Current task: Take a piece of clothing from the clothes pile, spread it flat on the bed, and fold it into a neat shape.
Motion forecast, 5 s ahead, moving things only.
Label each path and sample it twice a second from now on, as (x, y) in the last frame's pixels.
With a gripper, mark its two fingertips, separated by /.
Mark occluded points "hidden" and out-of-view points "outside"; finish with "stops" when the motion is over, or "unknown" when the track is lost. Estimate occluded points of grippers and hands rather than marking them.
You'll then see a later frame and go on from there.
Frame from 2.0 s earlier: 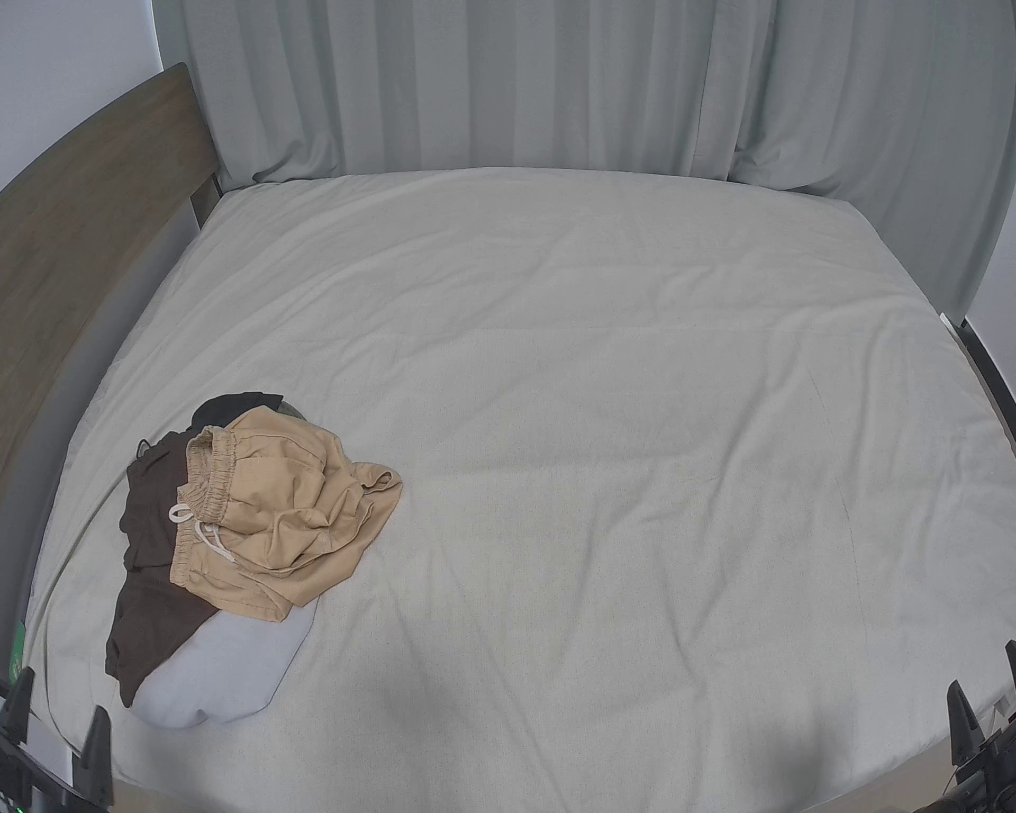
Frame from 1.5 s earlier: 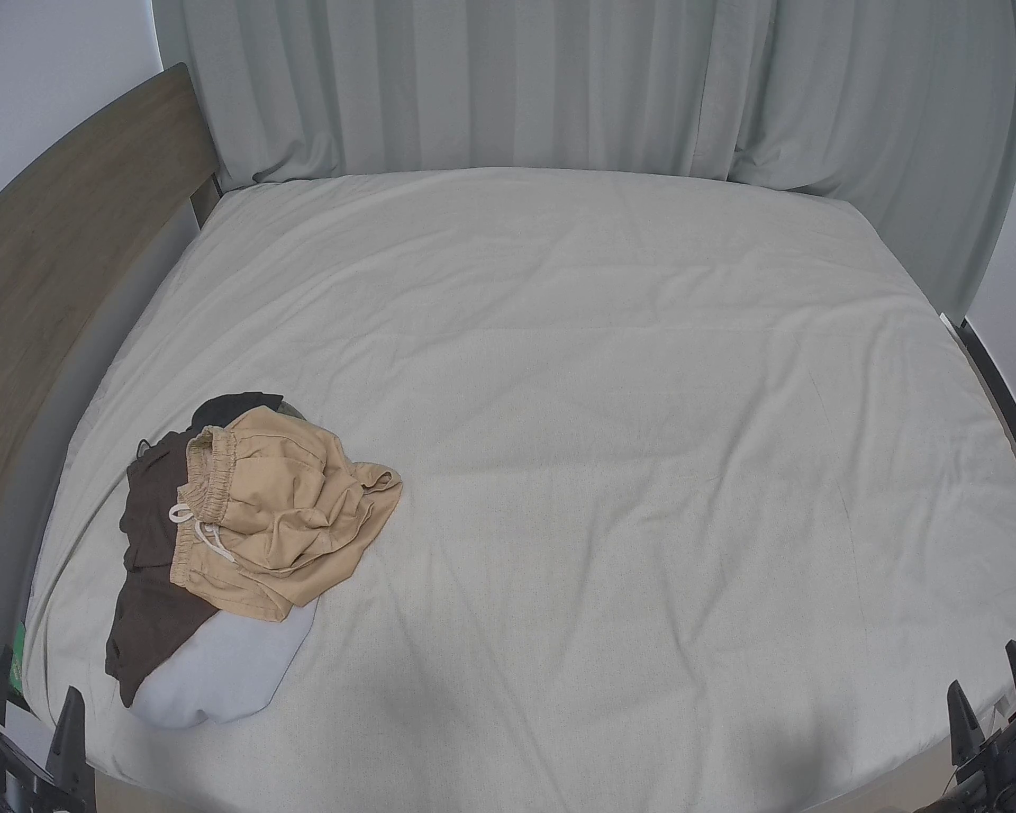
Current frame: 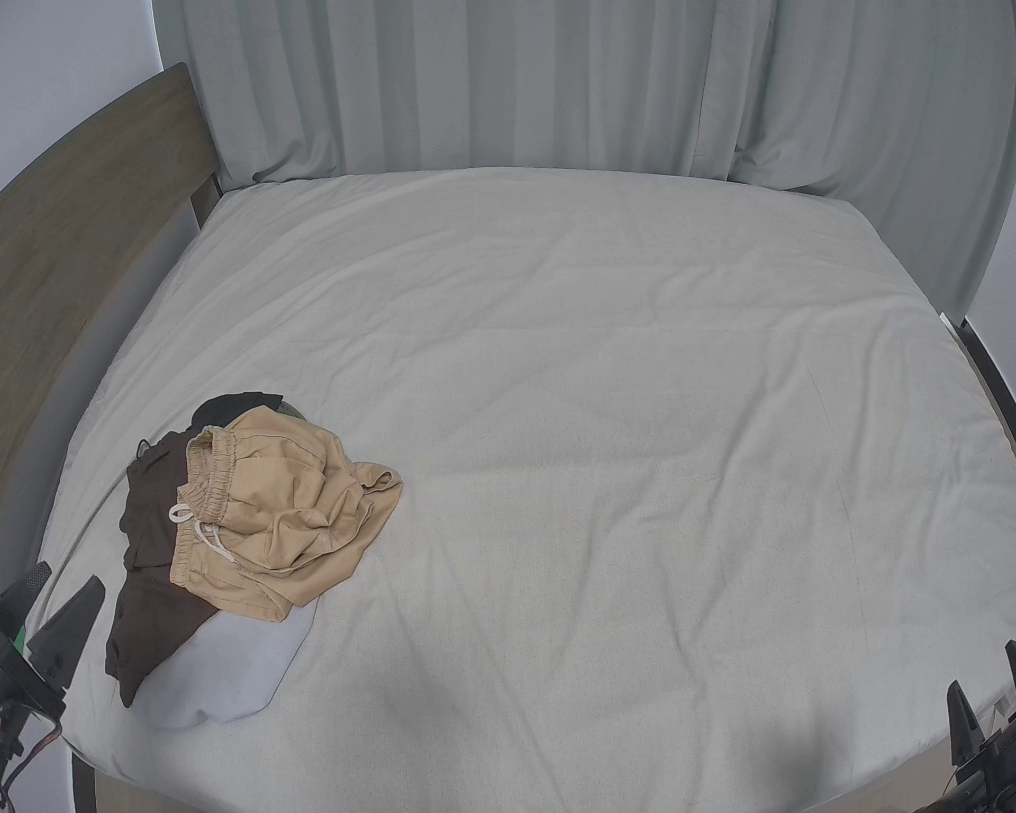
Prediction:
robot's left gripper: (50, 568)/(100, 584) (90, 558)/(145, 573) (120, 537)/(177, 549) (141, 520)/(196, 524) (151, 516)/(201, 514) (157, 486)/(204, 477) (181, 453)/(227, 441) (199, 450)/(244, 437) (207, 458)/(252, 444) (216, 462)/(260, 448) (225, 462)/(268, 446)

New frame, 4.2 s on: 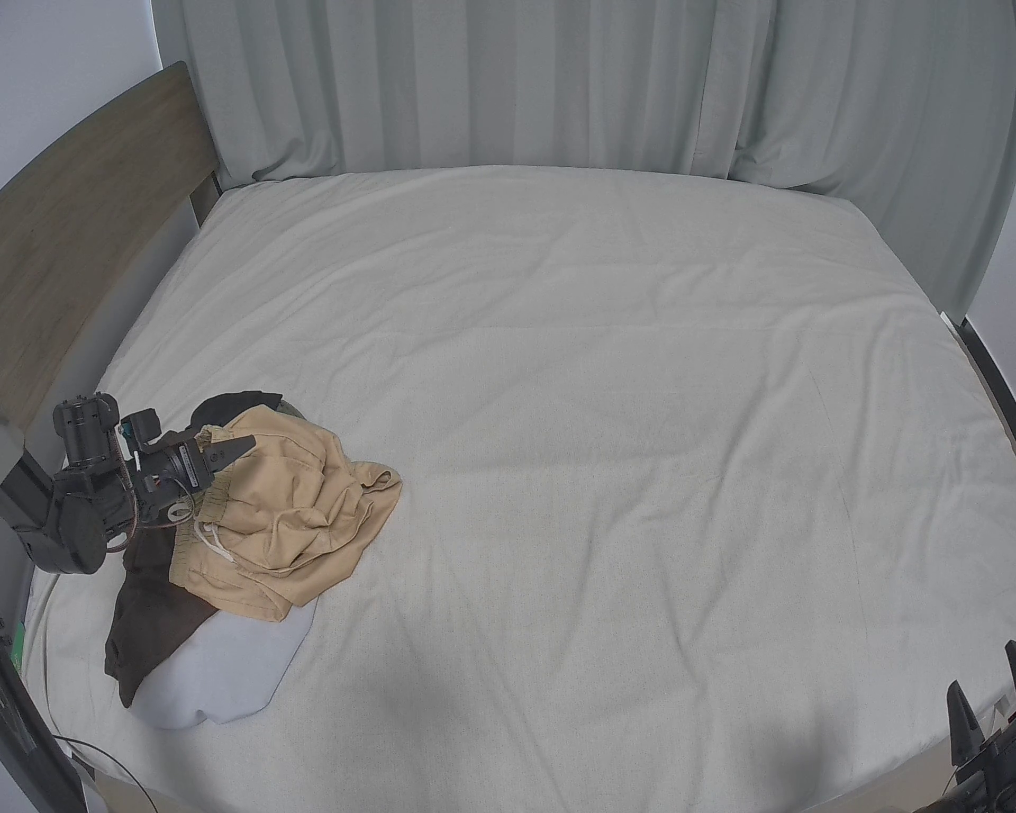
tan drawstring shorts: (279, 510) (279, 510) (280, 510) (281, 510) (281, 510) (281, 511) (283, 513) (285, 514) (288, 519) (296, 528) (310, 530)
robot's left gripper: (209, 457)/(254, 443) (219, 465)/(263, 451) (229, 459)/(271, 440) (249, 454)/(251, 452) (245, 467)/(248, 466) (240, 464)/(283, 447) (262, 466)/(264, 465) (251, 468)/(253, 467) (255, 474)/(257, 474) (262, 474)/(264, 472) (261, 453)/(263, 449)

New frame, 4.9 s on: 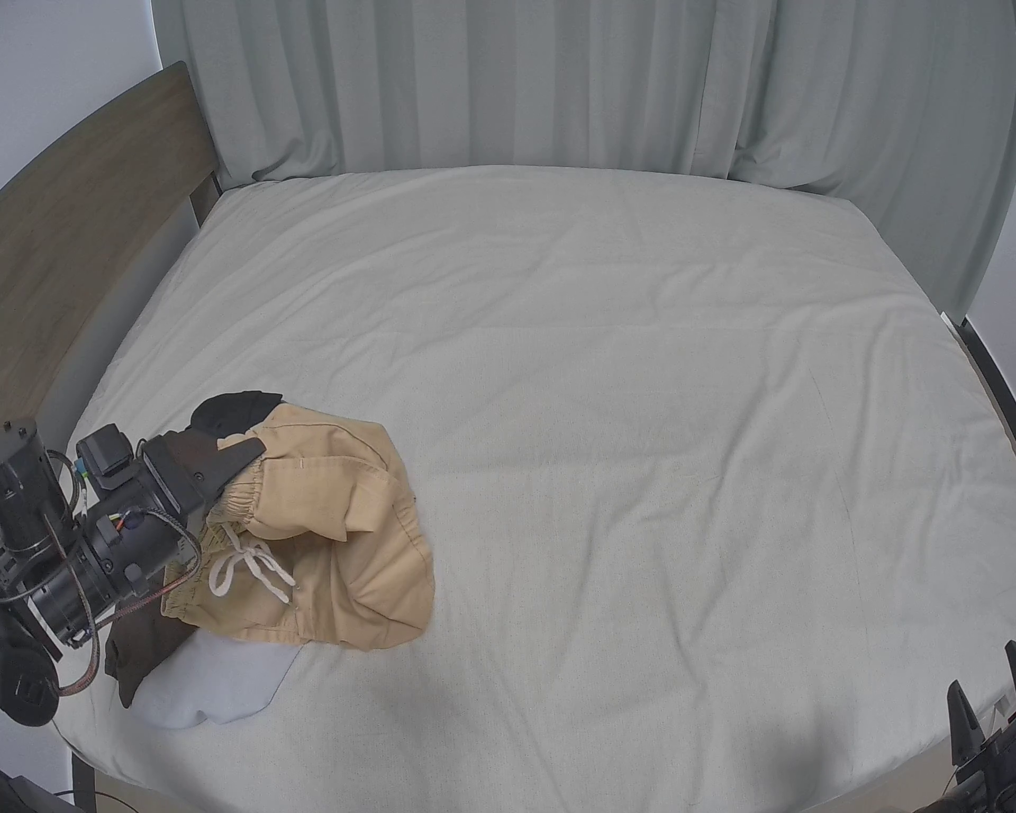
tan drawstring shorts: (310, 530) (313, 527) (343, 521) (368, 532) (393, 544) (475, 566) (706, 574) (684, 597) (591, 624) (571, 628) (551, 632)
robot's left gripper: (258, 452)/(260, 449) (238, 409)/(239, 404) (251, 366)/(251, 359) (228, 296)/(226, 288) (291, 408)/(292, 402) (544, 498)/(549, 495) (857, 316)/(864, 310) (638, 450)/(642, 447) (489, 494)/(492, 493) (418, 519)/(422, 520) (374, 537)/(376, 541)

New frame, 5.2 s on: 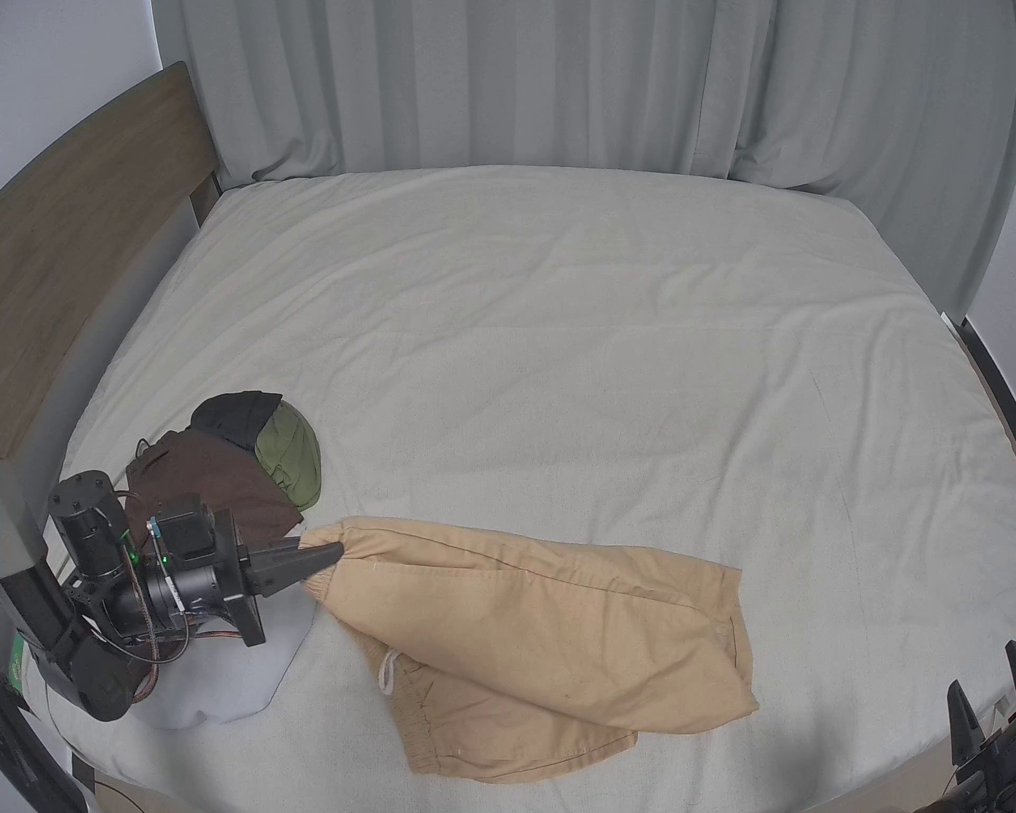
tan drawstring shorts: (543, 634) (534, 651) (530, 656) stops
robot's left gripper: (339, 545)/(341, 549) (322, 571)/(323, 574) (319, 584)/(320, 587) (322, 585)/(324, 588) (322, 587)/(323, 591) (324, 594)/(326, 597) (326, 598)/(328, 601) (326, 596)/(328, 599) stops
robot's right gripper: (956, 681)/(1009, 643) (955, 682)/(1009, 643) (955, 682)/(1009, 643) (961, 677)/(1015, 633) (985, 647)/outside (949, 655)/(1001, 593) (886, 717)/(935, 645) (839, 759)/(877, 680) (814, 701)/(840, 640) (789, 616)/(810, 594) (764, 600)/(791, 599)

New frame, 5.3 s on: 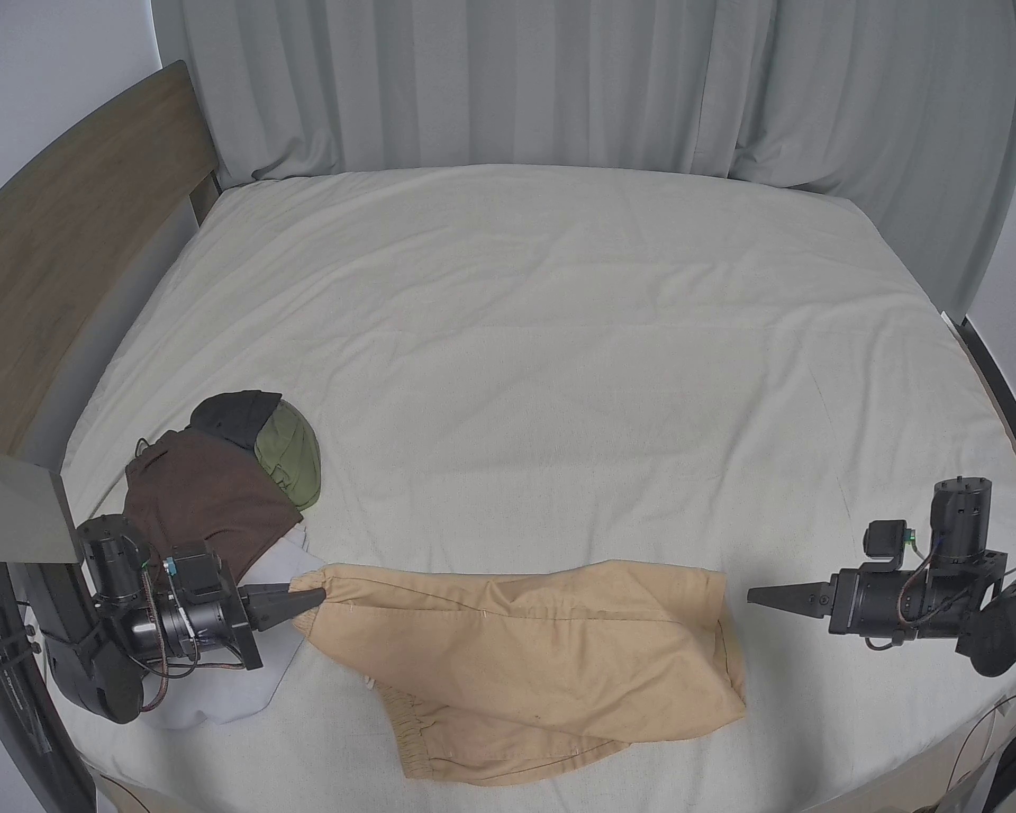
robot's right gripper: (750, 592)/(783, 596) (722, 602)/(754, 618) (706, 598)/(738, 617) (693, 618)/(726, 642) (676, 621)/(710, 647) (694, 622)/(696, 623) (713, 599)/(714, 600) (737, 610)/(738, 611) (726, 598)/(742, 607) (703, 598)/(726, 609) (684, 608)/(709, 617)

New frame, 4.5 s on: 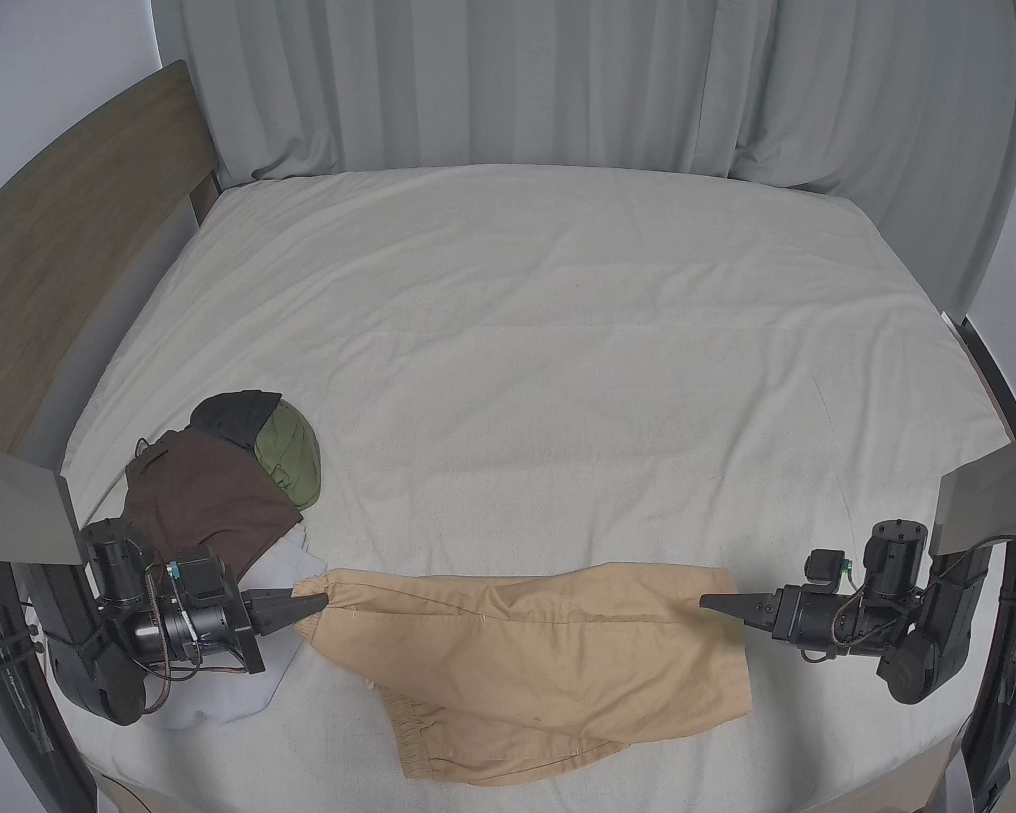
tan drawstring shorts: (533, 659) (533, 659) (533, 659) (533, 659) (533, 659) (531, 655) (520, 634) (511, 613) (509, 601) (510, 595) (512, 590)
robot's left gripper: (324, 596)/(325, 599) (324, 597)/(326, 600) (325, 597)/(327, 600) (325, 598)/(327, 601) (325, 598)/(327, 601) (324, 584)/(326, 587) (310, 544)/(311, 547) (290, 507)/(292, 509) (279, 500)/(281, 503) (274, 497)/(276, 499) (268, 486)/(270, 488)
robot's right gripper: (703, 598)/(726, 609) (684, 608)/(709, 617) (667, 608)/(696, 615) (678, 610)/(688, 612) (684, 609)/(685, 609) (683, 594)/(685, 595) (689, 567)/(690, 567) (707, 532)/(708, 531) (722, 514)/(723, 513) (731, 503)/(732, 503) (738, 481)/(739, 481)

